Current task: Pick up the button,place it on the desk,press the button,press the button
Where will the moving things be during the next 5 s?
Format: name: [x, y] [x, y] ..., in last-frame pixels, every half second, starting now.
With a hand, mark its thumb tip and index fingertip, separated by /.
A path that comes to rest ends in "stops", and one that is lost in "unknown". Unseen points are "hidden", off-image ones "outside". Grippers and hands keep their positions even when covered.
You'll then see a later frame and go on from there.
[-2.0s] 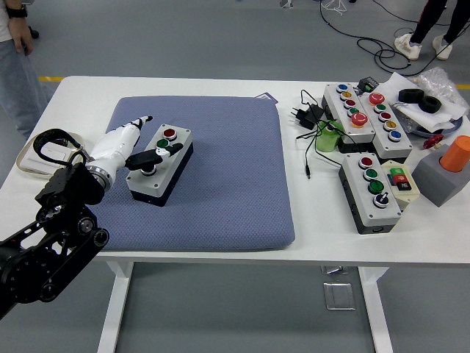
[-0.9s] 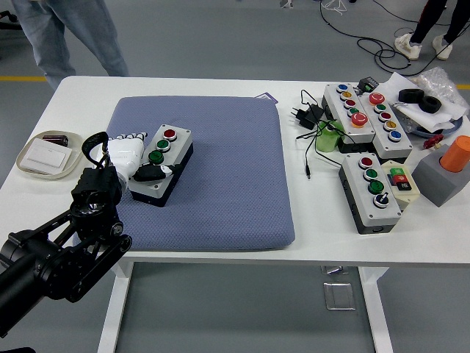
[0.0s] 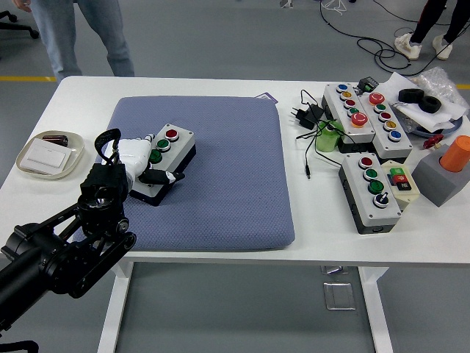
grey push-button control box: [161, 165] [163, 165] [175, 163] [207, 168] [206, 177] [204, 182] [201, 185] [198, 182] [195, 182] stops
white five-fingered robot hand: [184, 176]/[154, 138] [177, 173]/[156, 140] [185, 171]/[171, 137] [210, 182]/[211, 143] [208, 191]/[217, 152] [205, 195]/[214, 157] [203, 198]/[211, 160] [195, 195]/[209, 157] [190, 195]/[209, 159] [182, 194]/[209, 150] [189, 183]/[204, 124]

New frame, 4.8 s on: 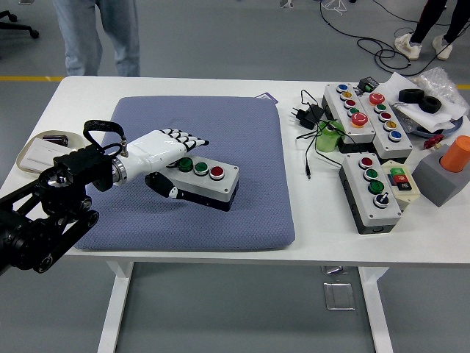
white five-fingered robot hand: [184, 195]/[208, 143] [198, 165]/[199, 97] [196, 171]/[212, 127] [191, 184]/[212, 159] [184, 187]/[193, 167] [182, 189]/[188, 168] [183, 181]/[197, 159] [189, 179]/[210, 156] [195, 188]/[212, 166] [193, 192]/[203, 172] [192, 163]/[191, 128]

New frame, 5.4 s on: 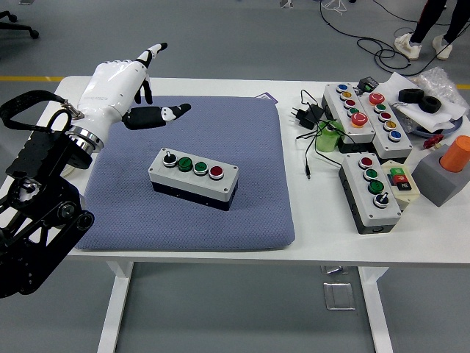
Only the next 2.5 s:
white five-fingered robot hand: [189, 107]/[166, 45] [143, 59]/[121, 26] [104, 72]/[104, 72] [111, 84]/[121, 89] [116, 88]/[127, 92] [108, 81]/[120, 85]

